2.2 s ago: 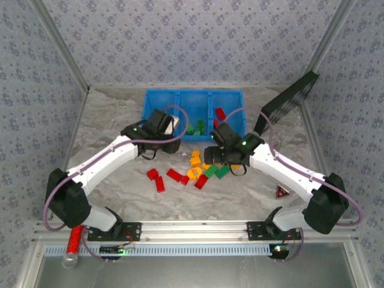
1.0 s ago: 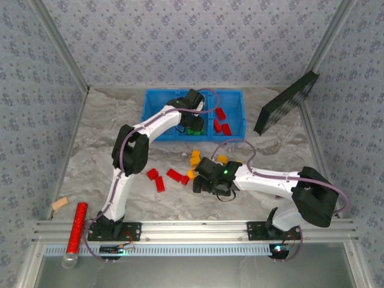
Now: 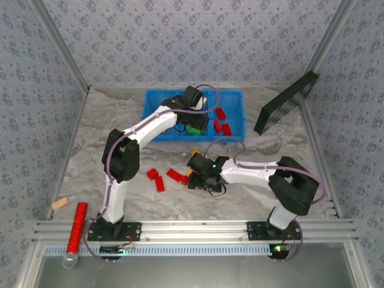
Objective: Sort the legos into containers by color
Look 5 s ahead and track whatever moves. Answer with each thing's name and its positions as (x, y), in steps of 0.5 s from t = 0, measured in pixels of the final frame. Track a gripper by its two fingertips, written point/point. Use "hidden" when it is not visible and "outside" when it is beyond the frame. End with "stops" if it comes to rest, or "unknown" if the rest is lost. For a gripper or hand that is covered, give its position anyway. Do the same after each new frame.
red lego brick: (200, 182) hidden hidden hidden hidden hidden hidden (219, 124) stops
round yellow lego piece: (194, 173) (194, 173) (194, 173) (194, 173) (194, 173) (194, 173) (194, 173) (196, 172) (195, 167) (183, 144) (155, 121)
robot's left gripper: (191, 120)/(203, 124) (186, 129)/(199, 134) (174, 147)/(187, 153) (180, 165)/(191, 176) (187, 167)/(197, 179) (188, 173)/(198, 186) (189, 172)/(199, 185) (190, 172)/(197, 181) (191, 173)/(196, 179) (178, 145)/(185, 149) (147, 124)/(156, 125)
robot's right gripper: (194, 185)/(211, 187) (202, 187)/(209, 187) (211, 188)/(217, 187) (231, 148)/(238, 148) (220, 124)/(226, 123) (218, 124)/(224, 123) (217, 126)/(227, 124) (217, 120)/(229, 118) (224, 117)/(237, 116) (224, 141)/(238, 141) (222, 164)/(235, 167)

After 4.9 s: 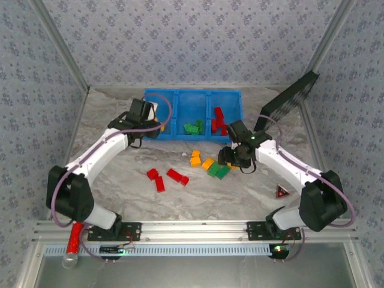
round yellow lego piece: (155, 121) hidden hidden hidden (161, 130) stops
green lego brick: (223, 172) (222, 172) (221, 172) (220, 170) (220, 171) (227, 181) (230, 182) (232, 181) (233, 180) hidden hidden
robot's left gripper: (148, 126)/(156, 128) (155, 120)/(163, 121) (157, 123)/(165, 125) (157, 124)/(167, 126) (155, 124)/(167, 126) (154, 122)/(167, 124) (155, 120)/(168, 122) (157, 115)/(171, 118) (145, 138)/(160, 139) (136, 151)/(152, 149) (140, 161)/(156, 158)
robot's right gripper: (222, 162)/(235, 164) (220, 168)/(233, 172) (221, 172)/(233, 176) (219, 170)/(232, 175) (218, 169)/(228, 171) (228, 183)/(239, 182) (226, 180)/(242, 183) (227, 182)/(239, 185) (226, 170)/(233, 170) (199, 117)/(204, 115) (190, 123)/(195, 120)

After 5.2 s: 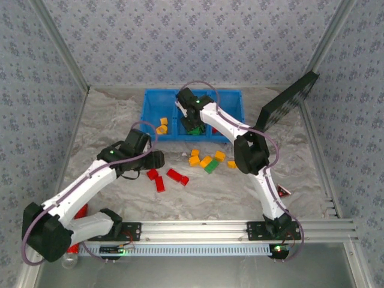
square yellow lego brick: (194, 161) hidden hidden hidden hidden hidden hidden hidden hidden hidden (164, 129)
robot's left gripper: (145, 162)/(161, 160) (168, 150)/(183, 155) (188, 153)/(199, 162) (191, 159)/(199, 166) (194, 161)/(196, 163) (185, 143)/(190, 146) (162, 119)/(168, 120) (161, 123)/(167, 124) (162, 126)/(167, 127) (159, 128)/(168, 129) (153, 115)/(165, 116)
robot's right gripper: (190, 126)/(196, 122) (190, 121)/(199, 116) (218, 115)/(234, 110) (243, 126)/(264, 124) (238, 144)/(262, 142) (222, 163)/(244, 160) (211, 174)/(231, 175) (199, 176)/(219, 179) (188, 175)/(206, 179) (184, 175)/(201, 178) (180, 176)/(195, 178)

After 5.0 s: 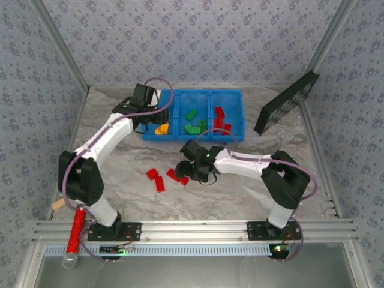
small red lego brick: (185, 180) (187, 180) (188, 180) hidden hidden hidden hidden (221, 125) stops
green lego brick: hidden hidden hidden (211, 166) (211, 166) (211, 166) (211, 166) (211, 166) hidden hidden (203, 149)
robot's left gripper: (153, 115)/(165, 116) (146, 113)/(159, 114) (141, 120)/(155, 121) (137, 126)/(152, 127) (142, 144)/(156, 145) (185, 164)/(197, 171) (203, 164)/(214, 172) (204, 168)/(215, 176) (209, 169)/(218, 174) (211, 169)/(215, 171) (197, 156)/(201, 158)
robot's right gripper: (179, 176)/(195, 178) (181, 180)/(194, 182) (186, 181)/(193, 181) (202, 165)/(207, 164) (225, 125)/(231, 124) (221, 122)/(226, 122) (220, 122)/(228, 122) (222, 116)/(231, 116) (223, 116)/(232, 116) (227, 118)/(236, 119) (235, 134)/(245, 134)

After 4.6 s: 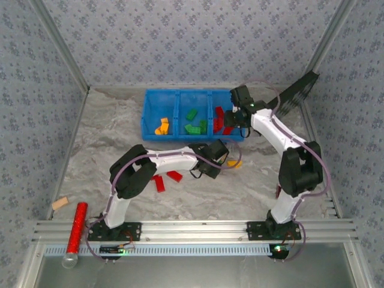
green lego brick: hidden (203, 149) hidden hidden hidden (190, 124) stops
red lego brick: (175, 175) (175, 175) (175, 175) (175, 175) (175, 175) (175, 175) (175, 175) hidden (197, 154) hidden hidden
robot's left gripper: (211, 169)/(214, 171) (193, 147)/(197, 149) (193, 127)/(198, 128) (193, 128)/(197, 129) (187, 126)/(198, 129) (182, 110)/(194, 113) (144, 108)/(159, 109) (123, 123)/(140, 122) (121, 135)/(138, 134) (133, 143)/(150, 144) (171, 152)/(185, 160)
robot's right gripper: (229, 122)/(238, 122) (234, 139)/(244, 139) (208, 167)/(218, 162) (196, 183)/(206, 174) (189, 182)/(197, 172) (182, 184)/(191, 172) (172, 184)/(180, 172) (173, 179)/(176, 174) (196, 159)/(200, 155) (220, 122)/(226, 120) (220, 118)/(225, 116)

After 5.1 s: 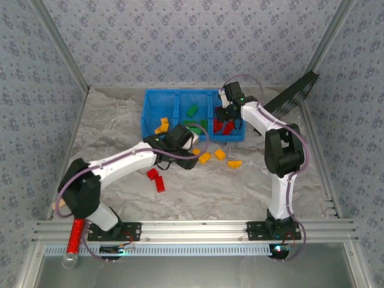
yellow lego brick: (205, 158) hidden hidden hidden (204, 162) (202, 171) (193, 170) hidden (161, 128) stops
robot's left gripper: (179, 152)/(192, 160) (199, 149)/(210, 158) (201, 152)/(211, 161) (204, 152)/(214, 160) (208, 156)/(216, 163) (208, 162)/(212, 166) (196, 164)/(201, 168) (174, 129)/(180, 131) (163, 118)/(169, 119) (163, 120)/(169, 121) (160, 119)/(171, 120)
robot's right gripper: (221, 117)/(226, 116) (223, 119)/(229, 117) (222, 118)/(231, 117) (227, 113)/(237, 111) (232, 113)/(242, 111) (234, 114)/(244, 113) (237, 116)/(247, 116) (234, 143)/(244, 142) (220, 159)/(232, 156) (186, 174)/(201, 169) (168, 178)/(182, 171)

